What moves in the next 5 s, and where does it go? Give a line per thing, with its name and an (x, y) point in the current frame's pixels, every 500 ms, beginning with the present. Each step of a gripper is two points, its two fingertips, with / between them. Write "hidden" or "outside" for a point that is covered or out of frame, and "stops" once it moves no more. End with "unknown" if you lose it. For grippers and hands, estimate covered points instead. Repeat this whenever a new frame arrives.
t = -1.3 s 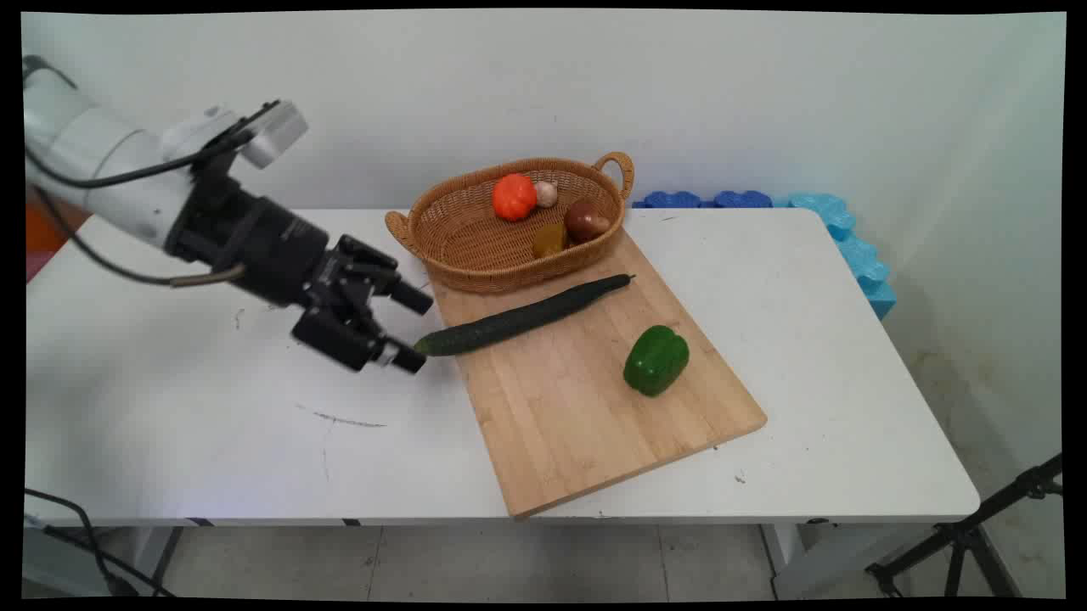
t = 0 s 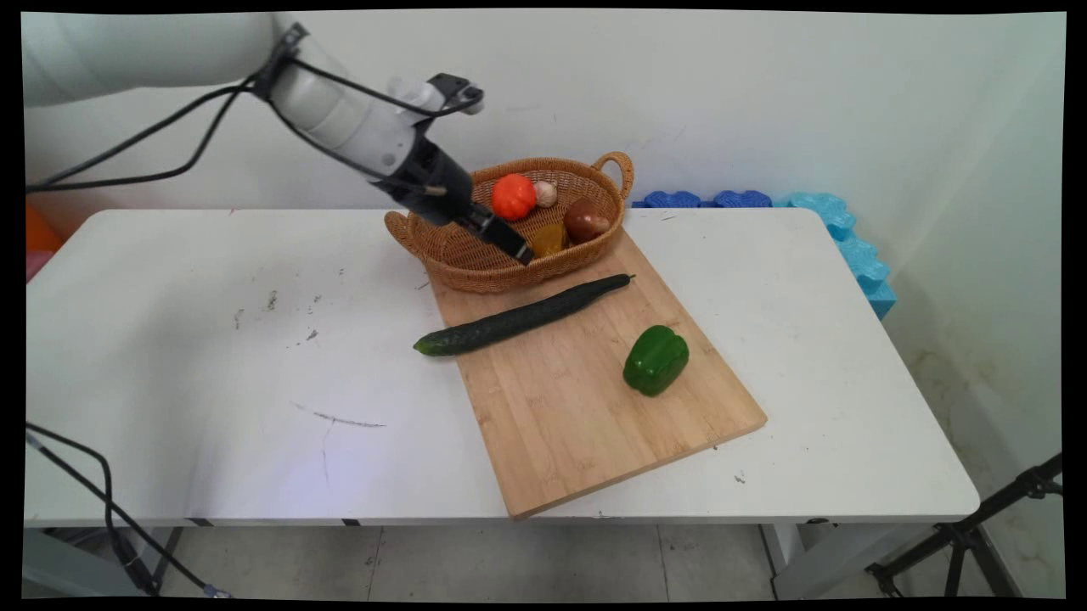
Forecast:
yellow-brown potato: (549, 243) (549, 243) (549, 243) (549, 243) (549, 243) (550, 244) (550, 235) (551, 199) (544, 207) (524, 279) (504, 351)
black robot gripper: (528, 260)/(528, 249) (547, 249)/(555, 241) (552, 243)/(577, 236) (537, 243)/(587, 233) (532, 246)/(582, 236) (534, 250)/(575, 243) (540, 244)/(568, 236) (558, 210)/(564, 192) (560, 221)/(553, 195) (537, 299)/(529, 268) (515, 377)/(504, 341)

